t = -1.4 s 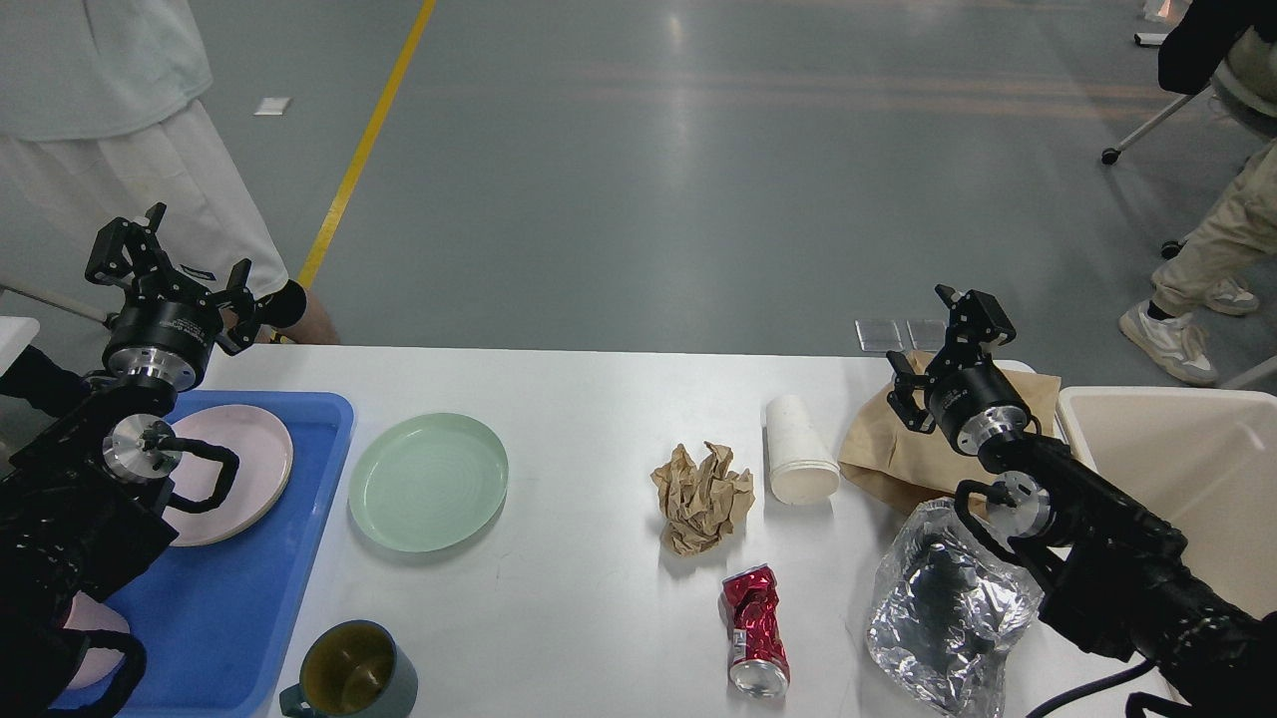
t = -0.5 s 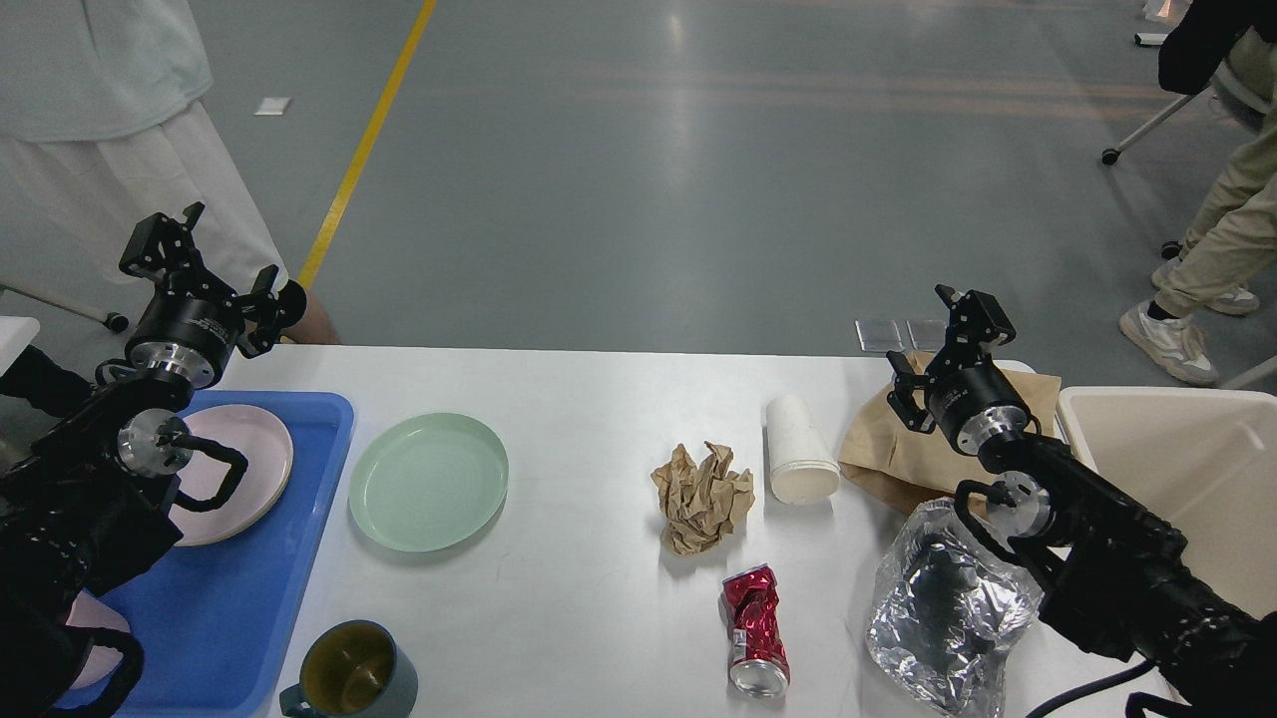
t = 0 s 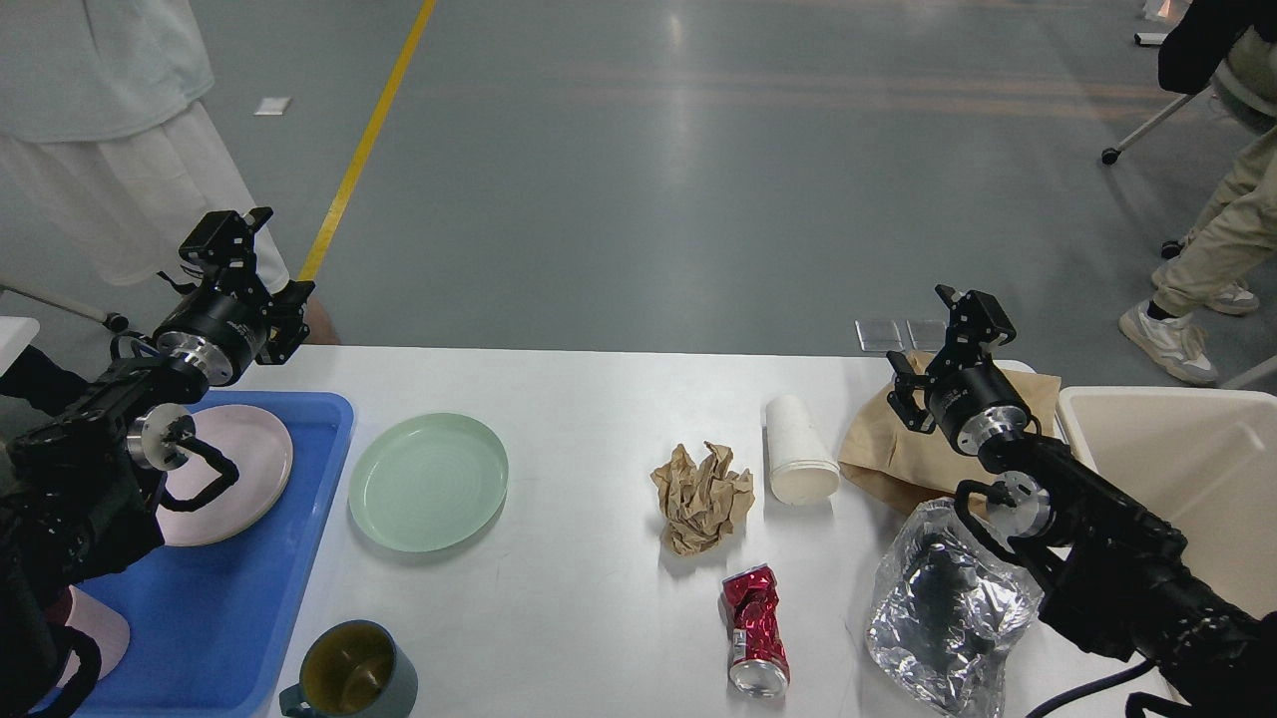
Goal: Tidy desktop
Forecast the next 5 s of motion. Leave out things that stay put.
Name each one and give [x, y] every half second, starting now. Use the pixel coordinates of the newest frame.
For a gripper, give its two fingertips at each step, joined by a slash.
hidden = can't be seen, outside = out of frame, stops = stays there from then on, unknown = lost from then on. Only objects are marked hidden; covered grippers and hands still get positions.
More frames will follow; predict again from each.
robot's left gripper: [267, 213]/[305, 280] [315, 205]/[326, 274] [376, 307]/[333, 356] [381, 317]/[318, 352] [346, 363]/[268, 378] [340, 400]/[258, 411] [395, 445]/[310, 453] [445, 469]/[358, 467] [426, 514]/[336, 497] [366, 583]/[277, 557] [357, 637]/[267, 611]

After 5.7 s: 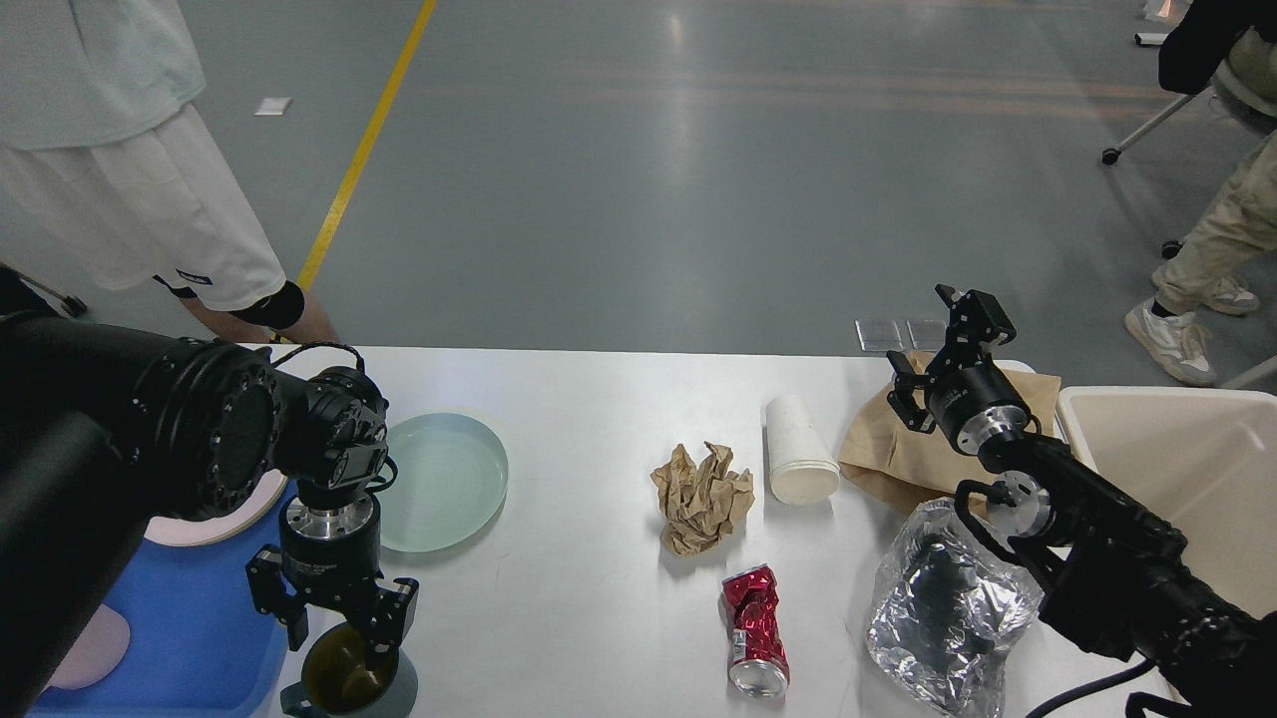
dark teal mug: [355, 672] [365, 670] [376, 615] [286, 499] [219, 555] [176, 607] [188, 625] stops
robot's left gripper: [358, 659]/[304, 644] [337, 654]/[337, 654] [352, 599]/[352, 599] [242, 490]/[242, 490] [118, 601]/[118, 601] [126, 610]/[126, 610] [167, 622]/[107, 634] [185, 566]/[95, 581] [339, 438]/[265, 435] [447, 511]/[380, 512] [397, 524]/[330, 531]

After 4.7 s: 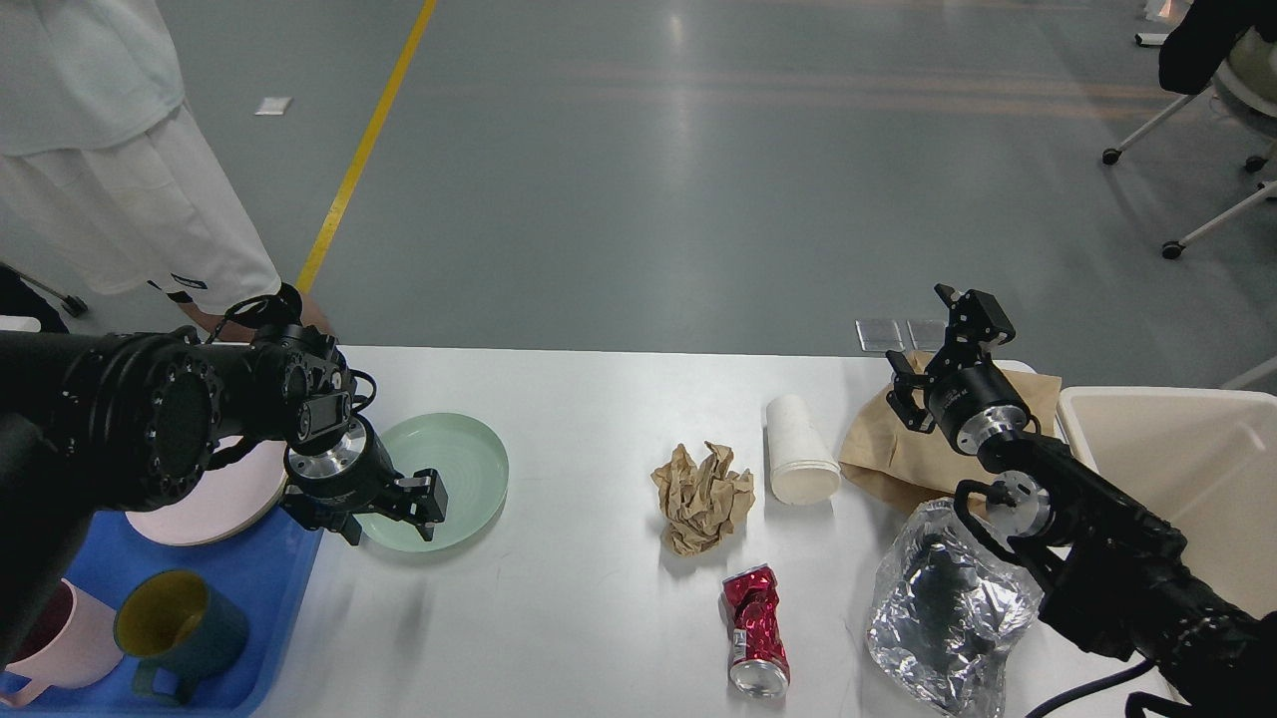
light green plate: [429, 481] [429, 481] [429, 481] [429, 481] [430, 486] [456, 539] [473, 557] [466, 489] [342, 425] [228, 400] [195, 426]
robot's left gripper: [426, 529]/[359, 533] [398, 516]/[332, 526] [408, 520]/[344, 532] [401, 527]/[341, 540] [401, 545]/[367, 552] [388, 576]/[385, 577] [388, 580]/[388, 580] [404, 494]/[404, 494] [250, 436]/[250, 436] [128, 429]/[128, 429] [80, 458]/[80, 458]

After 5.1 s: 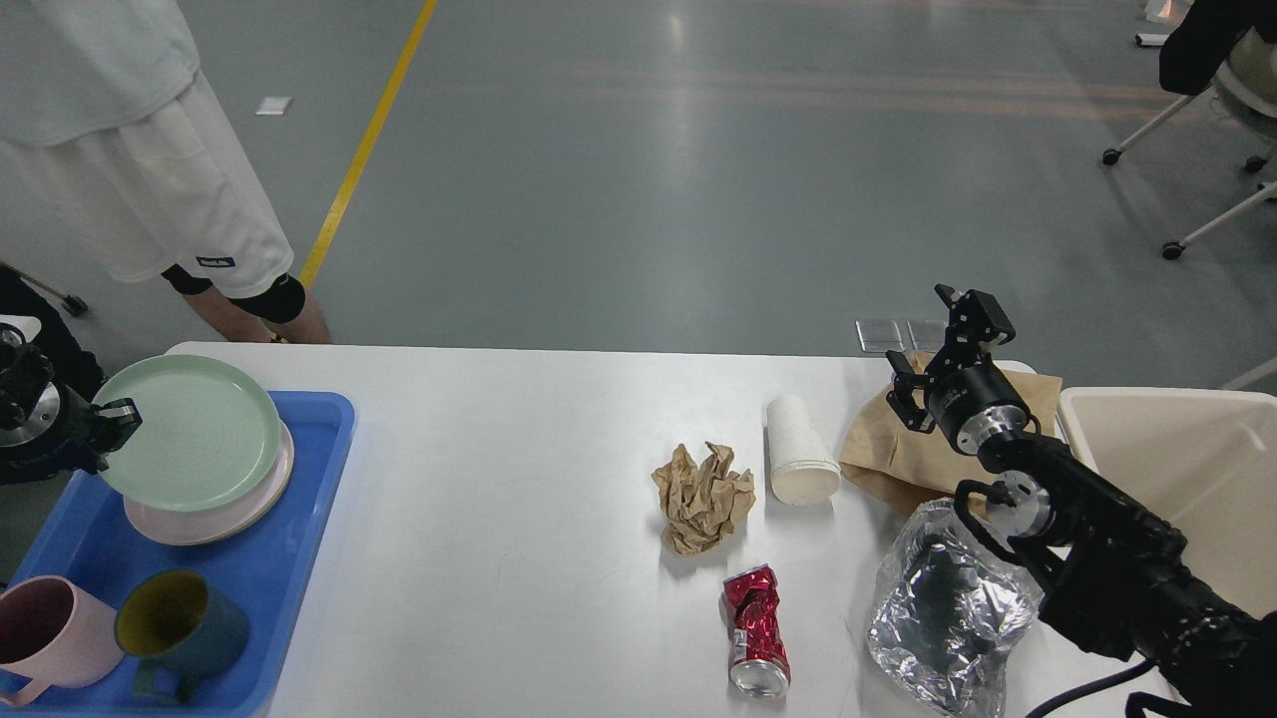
light green plate: [188, 433] [195, 447] [201, 453] [213, 469] stops
robot's left gripper: [87, 461]/[87, 461] [116, 468]/[89, 480] [155, 412]/[81, 459] [184, 409]/[118, 463] [240, 363]/[231, 435] [204, 283]/[266, 337] [137, 258]/[223, 292] [141, 260]/[227, 295] [140, 202]/[229, 240] [212, 223]/[297, 261] [196, 253]/[283, 283]

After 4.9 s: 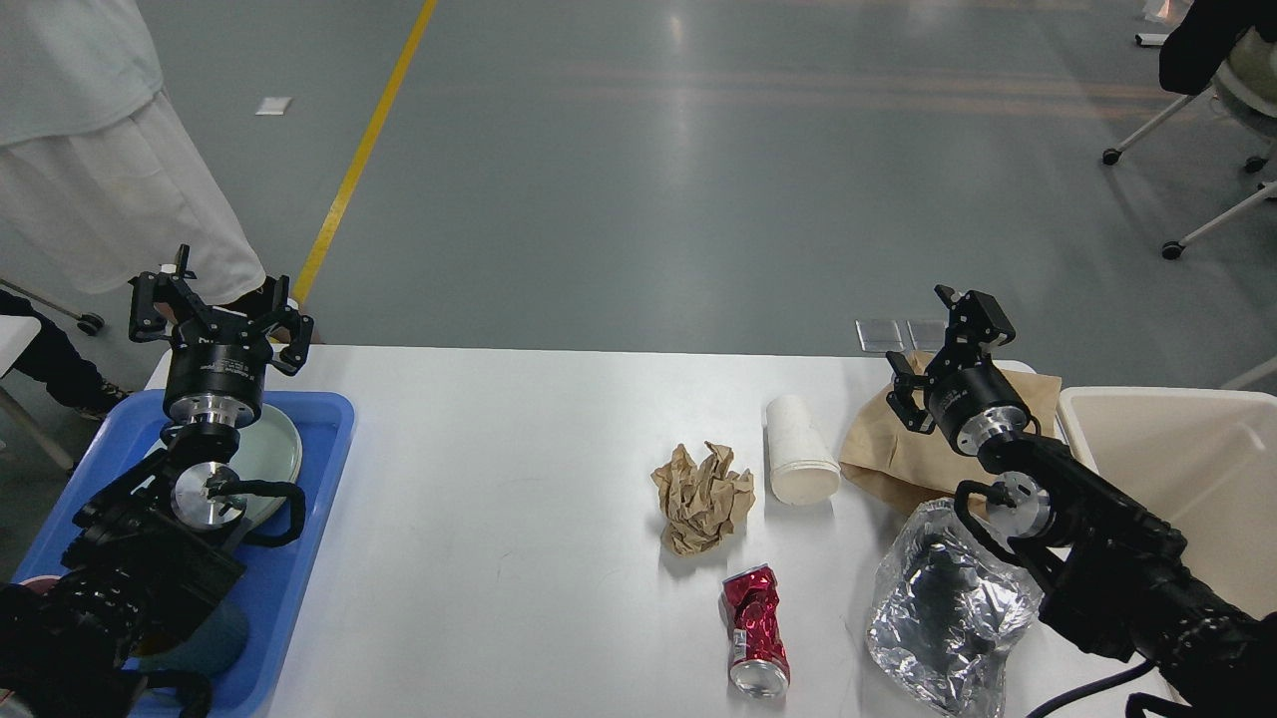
robot's right gripper: [936, 284]/[892, 344] [936, 284]/[892, 344] [936, 284]/[892, 344] [936, 284]/[892, 344] [936, 284]/[892, 344] [934, 268]/[890, 329] [944, 211]/[896, 275] [993, 206]/[943, 270] [1012, 213]/[962, 277] [1003, 198]/[954, 264] [843, 252]/[866, 311]

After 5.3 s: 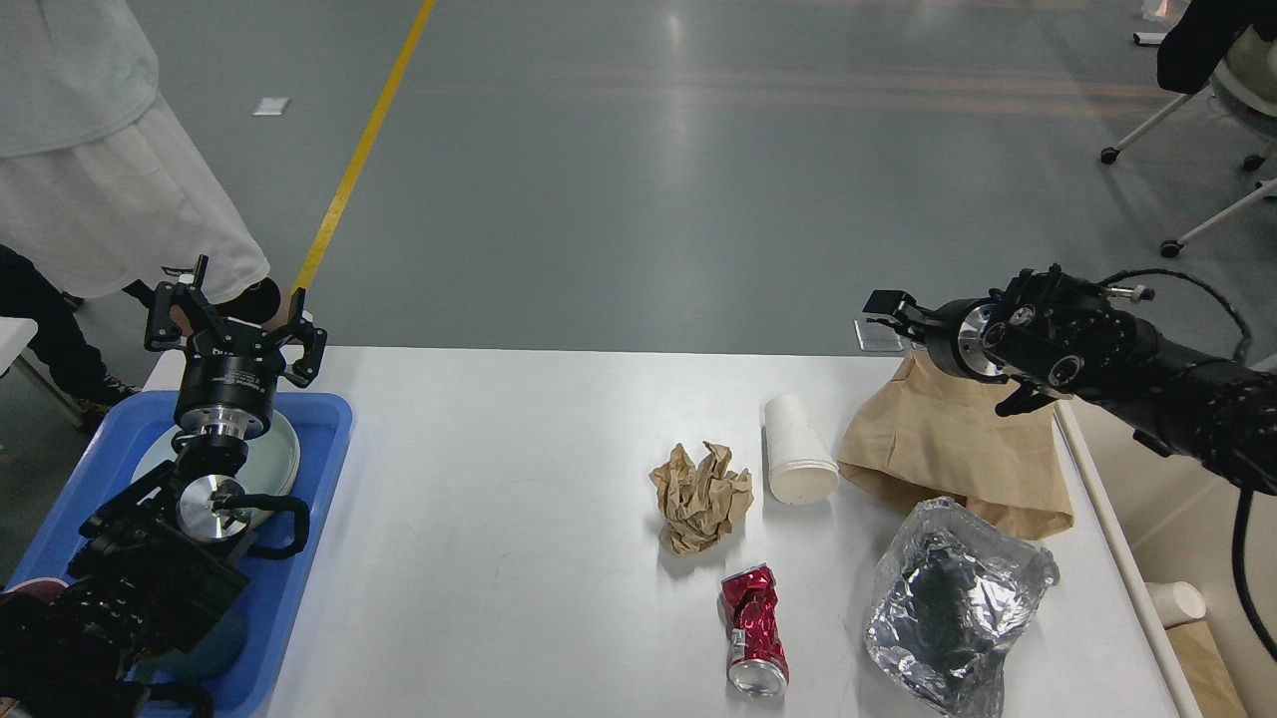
crumpled aluminium foil: [956, 606] [956, 606] [956, 606] [956, 607] [962, 613] [1012, 624] [1085, 584] [1134, 417] [1229, 405] [1228, 599] [1211, 672]
robot's right gripper: [873, 314]/[935, 351] [881, 359]/[963, 365] [881, 477]/[970, 476] [865, 533]/[945, 548] [869, 570]/[906, 582] [933, 613]/[933, 613] [1015, 576]/[1015, 576] [1039, 285]/[1039, 285] [1231, 323]/[1240, 333] [1217, 481]/outside [1051, 339]/[1137, 360]

